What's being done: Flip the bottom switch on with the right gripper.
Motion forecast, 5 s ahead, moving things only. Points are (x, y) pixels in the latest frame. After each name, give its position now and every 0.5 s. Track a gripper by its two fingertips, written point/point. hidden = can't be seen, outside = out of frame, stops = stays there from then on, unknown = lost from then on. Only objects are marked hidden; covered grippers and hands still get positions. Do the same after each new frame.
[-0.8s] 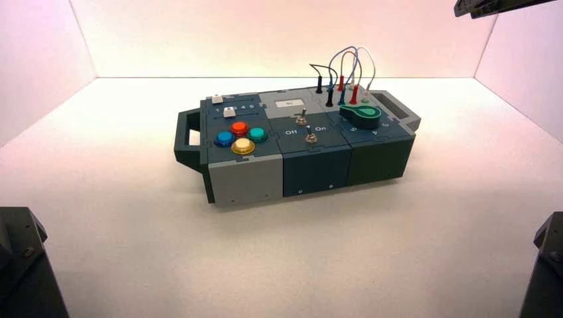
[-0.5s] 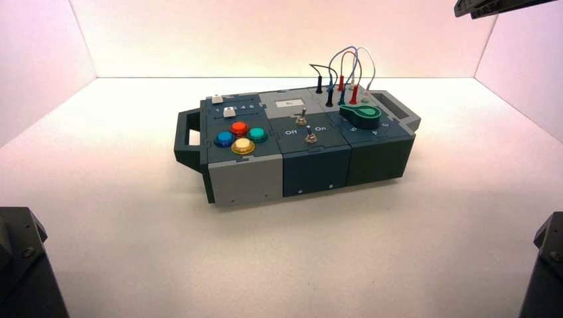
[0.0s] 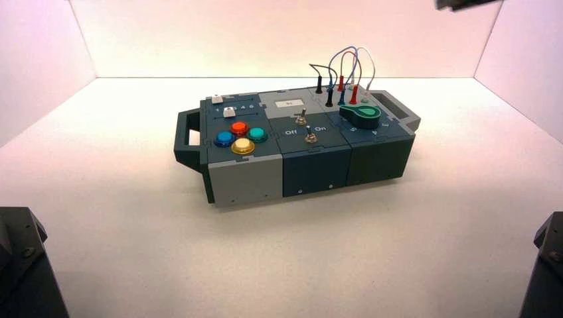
robot's left gripper: outside (164, 23)/(165, 23) (182, 91)/(182, 91) (190, 118)/(190, 118) (194, 135)/(194, 135) (196, 135)/(196, 135) stops
robot's right gripper: outside outside (360, 10)/(361, 11) (353, 12)/(354, 12) (350, 16)/(351, 16) (321, 74)/(321, 74) (311, 114)/(312, 114) (303, 126)/(303, 126) (305, 129)/(305, 129) (309, 126)/(309, 126) (315, 126)/(315, 126)

